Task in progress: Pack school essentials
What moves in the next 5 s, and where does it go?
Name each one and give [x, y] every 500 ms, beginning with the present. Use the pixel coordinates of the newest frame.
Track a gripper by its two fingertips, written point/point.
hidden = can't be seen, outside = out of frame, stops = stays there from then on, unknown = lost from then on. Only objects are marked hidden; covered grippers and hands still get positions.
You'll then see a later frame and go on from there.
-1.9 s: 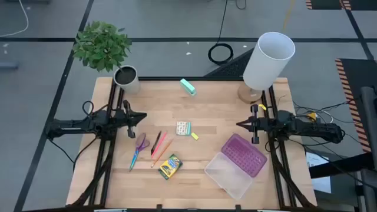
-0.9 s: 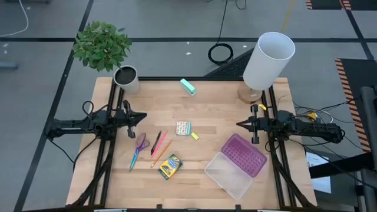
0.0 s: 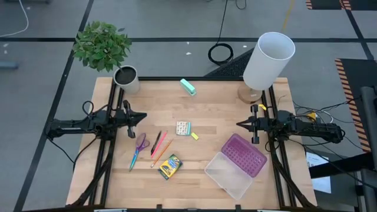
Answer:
robot's left gripper: [147, 114]/[147, 115] [147, 114]/[147, 115] [147, 114]/[147, 115] [147, 114]/[147, 115] [147, 114]/[147, 115] [147, 114]/[147, 115] [147, 114]/[147, 115] [147, 114]/[147, 115] [141, 109]/[141, 110] [136, 99]/[136, 100] [166, 121]/[166, 122]
robot's right gripper: [235, 126]/[235, 126] [235, 126]/[235, 126] [235, 126]/[235, 126] [235, 126]/[235, 126] [235, 126]/[235, 126] [236, 124]/[236, 124] [238, 116]/[238, 116] [238, 109]/[238, 109] stops

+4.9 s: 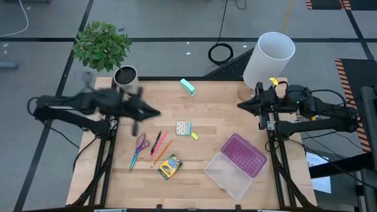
robot's left gripper: [163, 114]/[162, 115] [166, 142]/[166, 143] [159, 143]/[161, 146] [157, 137]/[162, 141] [156, 134]/[160, 137] [156, 134]/[160, 136] [157, 135]/[161, 137] [157, 135]/[161, 137] [157, 136]/[160, 138] [159, 137]/[161, 138] [167, 127]/[168, 128]
robot's right gripper: [237, 106]/[237, 106] [230, 115]/[230, 115] [227, 120]/[227, 120] stops

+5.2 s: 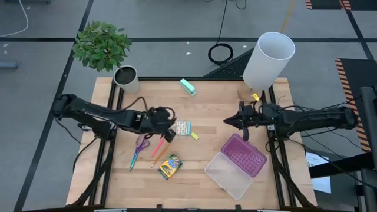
black pen: hidden [193, 119] [202, 137] [205, 141] [205, 142] [205, 142] [205, 144] [206, 150] [212, 156] [223, 162] [227, 165]
robot's left gripper: [174, 120]/[175, 122] [193, 119]/[193, 121] [205, 135]/[204, 137] [208, 142]/[207, 144] [208, 142]/[207, 143] [208, 142]/[207, 144] [203, 133]/[202, 143] [189, 134]/[189, 144] [186, 137]/[185, 147] stops
robot's right gripper: [223, 121]/[223, 121] [219, 126]/[218, 125] [216, 140]/[213, 132] [206, 148]/[202, 137] [205, 150]/[202, 142] [204, 148]/[203, 147] [204, 148]/[203, 147] [206, 154]/[205, 152] [219, 164]/[220, 163] [233, 172]/[233, 171] [236, 173]/[236, 172]

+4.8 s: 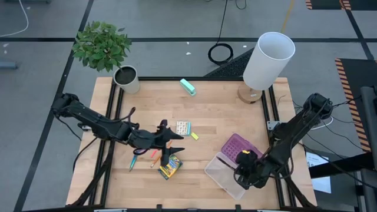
robot's left gripper: [184, 138]/[185, 148] [186, 138]/[187, 148] [186, 138]/[187, 148] [186, 138]/[187, 148] [184, 137]/[186, 148] [169, 138]/[172, 147] [159, 142]/[165, 148] [154, 144]/[160, 150] [153, 146]/[159, 152] stops
robot's right gripper: [235, 172]/[236, 171] [237, 172]/[237, 171] [237, 171]/[238, 170] [237, 172]/[238, 170] [236, 173]/[237, 171] [233, 172]/[233, 169] [226, 170]/[226, 168] [222, 168]/[222, 166] [213, 162]/[213, 159] stops

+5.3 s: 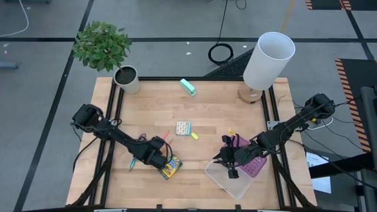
pink pen: [159, 144] [162, 145] [162, 143] [169, 143] [178, 143] [185, 146] [191, 152] [194, 154] stops
robot's left gripper: [155, 149]/[158, 152] [157, 149]/[158, 150] [157, 147]/[158, 148] [161, 145]/[162, 145] [173, 148]/[174, 149] [177, 150]/[177, 151] [183, 154]/[183, 155] stops
robot's right gripper: [213, 162]/[213, 159] [213, 162]/[213, 159] [213, 162]/[213, 159] [213, 161]/[213, 159] [206, 156]/[205, 153] [209, 152]/[209, 148] [209, 153]/[210, 142] [211, 154]/[211, 143] [206, 155]/[207, 144] [204, 156]/[205, 146] [204, 155]/[204, 148]

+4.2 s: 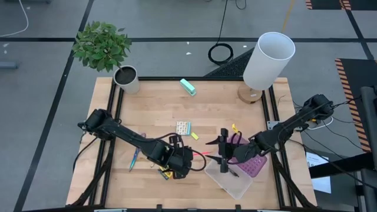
pink pen: [196, 154] [196, 154] [197, 153] [197, 153] [200, 153] [209, 162] [219, 171] [226, 169] [232, 162] [232, 162] [224, 177]
robot's right gripper: [205, 155]/[206, 144] [204, 156]/[204, 146] [205, 154]/[205, 150] [205, 153]/[205, 152] [208, 153]/[208, 152] [221, 164]/[221, 163] [234, 174]/[234, 173] [243, 164]/[243, 163] [242, 164]/[242, 163] [240, 165]/[240, 164] [239, 168]/[240, 165]

